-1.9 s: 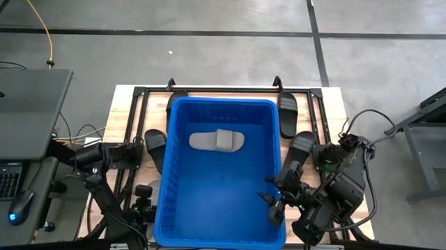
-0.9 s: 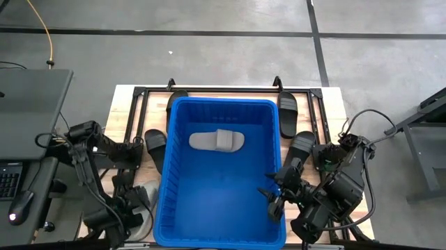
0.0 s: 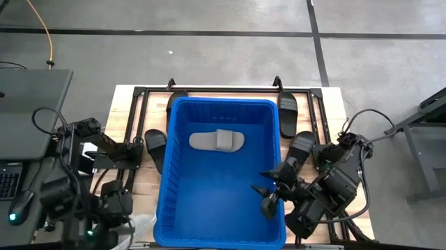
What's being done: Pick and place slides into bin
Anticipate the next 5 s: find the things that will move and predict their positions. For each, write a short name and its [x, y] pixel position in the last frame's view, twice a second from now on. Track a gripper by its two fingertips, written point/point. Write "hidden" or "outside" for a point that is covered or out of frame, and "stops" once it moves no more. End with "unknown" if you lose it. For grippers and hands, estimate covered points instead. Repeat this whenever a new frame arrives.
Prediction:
light grey slide: [128, 233] [124, 221] [150, 206] [165, 197] [164, 198] [163, 198] [165, 196] [168, 191] [172, 185] [196, 172] [204, 135]
robot's left gripper: [128, 220]/[128, 220] [142, 200]/[142, 200] [169, 176]/[169, 177] [176, 172]/[176, 172] [177, 168]/[177, 168] [172, 179]/[172, 179] [173, 177]/[173, 177] [177, 170]/[177, 170] [175, 174]/[175, 177] [166, 165]/[165, 180] [147, 135]/[147, 148]
robot's right gripper: [251, 185]/[259, 174] [241, 183]/[248, 174] [225, 182]/[233, 177] [215, 166]/[224, 165] [203, 161]/[214, 161] [212, 170]/[224, 169] [200, 170]/[211, 170] [193, 174]/[203, 175] [195, 176]/[196, 176] [215, 164]/[215, 164] [224, 137]/[224, 137]

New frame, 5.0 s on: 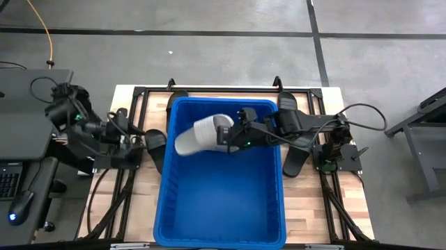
light grey slide: [204, 135] [207, 135] [210, 135] [213, 135] [215, 135] [217, 135] [217, 134] [216, 135] [215, 138] [213, 140] [213, 142]
robot's left gripper: [147, 135]/[147, 148] [138, 113]/[136, 121] [137, 114]/[134, 122] [136, 119]/[132, 128] stops
robot's right gripper: [224, 137]/[224, 137] [225, 132]/[226, 132] [215, 134]/[215, 134] [216, 136]/[216, 136] [216, 138]/[216, 138] [223, 137]/[223, 138] [218, 134]/[218, 134] [219, 135]/[220, 135] [220, 144]/[221, 144] [218, 149]/[224, 151] [223, 148]/[236, 152]

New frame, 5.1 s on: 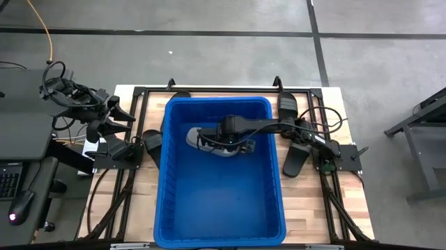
robot's left gripper: [136, 121]/[132, 130] [136, 121]/[131, 130] [136, 122]/[131, 130] [136, 122]/[131, 131] [136, 120]/[132, 129] [137, 117]/[133, 126] [137, 114]/[134, 122] [137, 107]/[136, 115] stops
robot's right gripper: [225, 147]/[238, 151] [225, 148]/[238, 149] [223, 158]/[237, 157] [223, 172]/[238, 170] [222, 164]/[235, 161] [243, 138]/[256, 134] [274, 140]/[280, 142] [291, 146]/[297, 149] [295, 157]/[304, 157] [296, 163]/[305, 158] [298, 156]/[306, 148]

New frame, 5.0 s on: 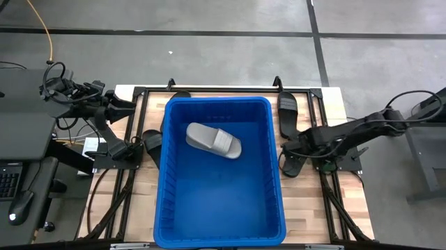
black slide: [298, 154] [298, 154] [298, 154] [299, 155] [299, 157] [296, 158] [302, 164] [308, 172] [299, 188] [288, 201] [288, 201]
robot's right gripper: [298, 156]/[306, 148] [300, 151]/[307, 142] [301, 153]/[307, 144] [306, 152]/[306, 151] [313, 158]/[313, 158] [305, 155]/[305, 155] [309, 167]/[309, 167] [321, 182]/[321, 182] [311, 169]/[311, 169] [300, 155]/[300, 155] [294, 143]/[298, 137]

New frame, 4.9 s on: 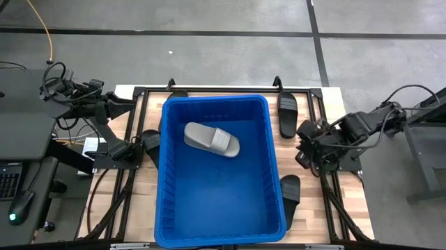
black slide: [288, 115] [288, 115] [288, 115] [288, 115] [288, 115] [288, 115] [288, 115] [288, 115] [289, 109] [300, 98] [302, 86]
robot's right gripper: [295, 148]/[298, 144] [303, 142]/[308, 132] [300, 146]/[308, 140] [284, 125]/[292, 126] [286, 105]/[292, 112] [289, 109]/[291, 118] [290, 106]/[292, 114] [286, 103]/[287, 110] [286, 101]/[286, 102] [299, 87]/[299, 87] [306, 77]/[306, 77]

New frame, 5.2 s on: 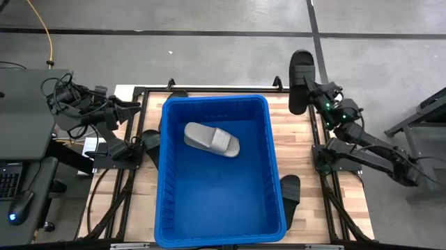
black slide: [301, 82] [276, 70] [228, 67] [190, 76] [166, 88] [157, 92] [156, 91] [155, 93] [152, 94] [151, 101] [151, 115]
robot's left gripper: [141, 104]/[142, 108] [140, 101]/[142, 105] [147, 110]/[150, 116] [146, 107]/[151, 115] [150, 112]/[155, 120] [157, 114]/[164, 121] [161, 113]/[168, 121] [161, 111]/[169, 118] [166, 114]/[170, 118] [163, 121]/[164, 122] [158, 139]/[159, 140]
robot's right gripper: [304, 76]/[304, 76] [276, 66]/[276, 66] [229, 59]/[229, 59] [191, 71]/[191, 71] [160, 83]/[160, 83] [159, 87]/[159, 87] [160, 85]/[160, 85] [156, 95]/[156, 95] [156, 98]/[156, 98] [157, 100]/[157, 100] [168, 106]/[167, 107]

